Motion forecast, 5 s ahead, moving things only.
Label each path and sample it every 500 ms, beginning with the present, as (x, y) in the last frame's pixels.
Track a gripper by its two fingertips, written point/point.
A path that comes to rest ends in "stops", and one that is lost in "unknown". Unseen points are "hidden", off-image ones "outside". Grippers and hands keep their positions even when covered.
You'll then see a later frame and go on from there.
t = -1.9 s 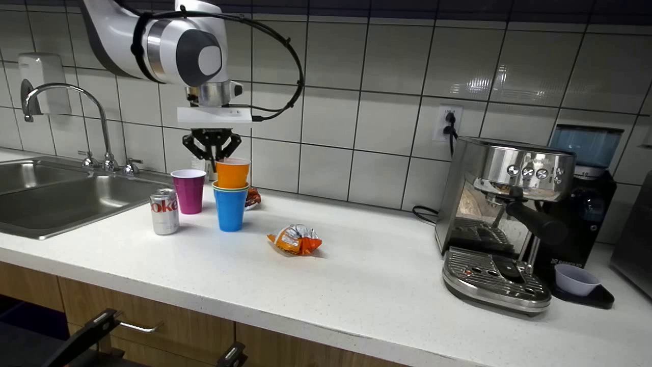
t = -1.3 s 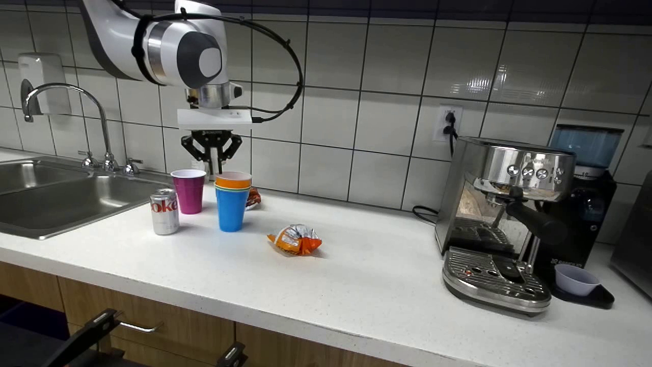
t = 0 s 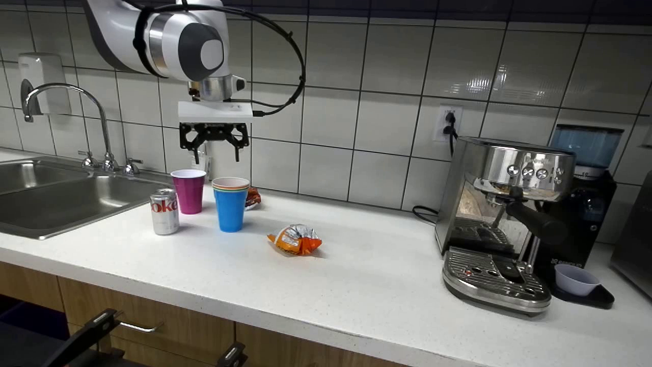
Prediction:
gripper: (235, 160)/(199, 163) (235, 160)/(199, 163) (235, 160)/(199, 163) (235, 160)/(199, 163) (236, 159)/(200, 162) (233, 154)/(198, 157) (231, 157)/(197, 159) (231, 160)/(198, 163) (224, 163)/(192, 166) (220, 170)/(189, 173) (218, 173)/(187, 176)

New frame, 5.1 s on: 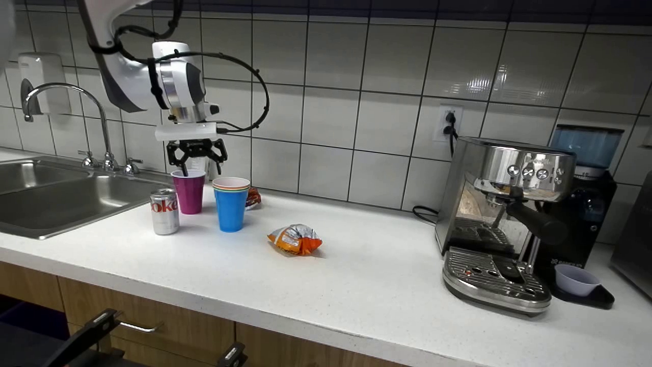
magenta cup: (188, 191) (188, 191) (188, 191) (188, 190) (191, 189) (199, 183) (206, 173) (200, 163) (198, 156) (199, 153) (202, 149)
gripper: (219, 174)/(188, 178) (218, 177)/(193, 181) (210, 181)/(203, 182) (203, 179)/(201, 179) (204, 177)/(202, 177) (213, 171)/(211, 171) (222, 163)/(220, 163) (214, 153)/(212, 153) (211, 146)/(209, 146) (213, 142)/(211, 142) (217, 137)/(215, 137)

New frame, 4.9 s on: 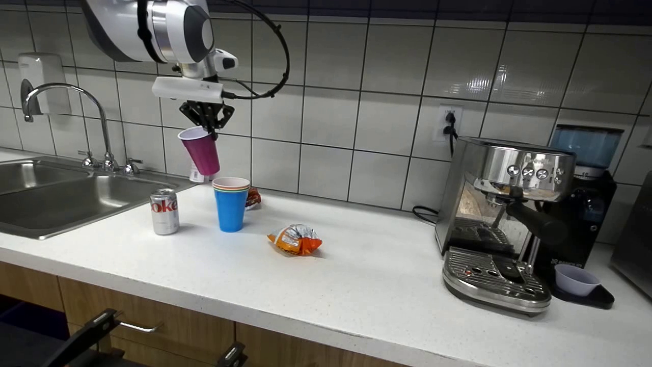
magenta cup: (201, 150) (206, 146) (211, 142) (223, 146) (226, 148) (228, 151) (229, 154) (231, 158) (232, 162) (231, 166) (229, 170)
gripper: (215, 139)/(213, 139) (221, 133)/(219, 133) (226, 131)/(224, 131) (238, 134)/(236, 134) (242, 135)/(240, 135) (247, 140)/(245, 140) (245, 144)/(243, 143) (247, 147)/(245, 147) (250, 152)/(248, 151) (248, 155)/(246, 155) (244, 160)/(242, 160)

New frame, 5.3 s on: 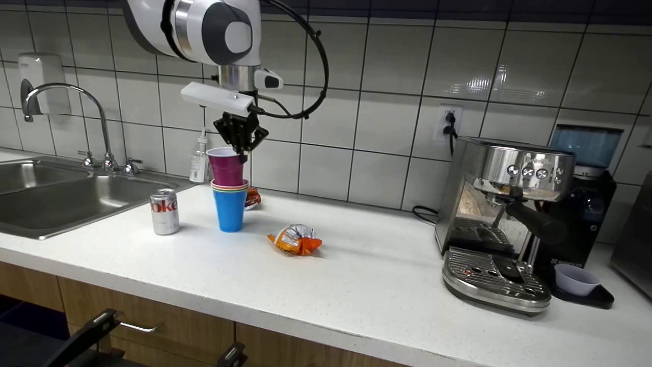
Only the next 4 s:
magenta cup: (227, 172) (229, 186) (230, 193) (230, 199) stops
gripper: (243, 163)/(242, 162) (243, 165)/(240, 164) (252, 166)/(231, 160) (259, 164)/(226, 157) (265, 161)/(231, 158) (266, 160)/(232, 157) (264, 161)/(229, 158) (266, 161)/(229, 157) (271, 158)/(231, 154)

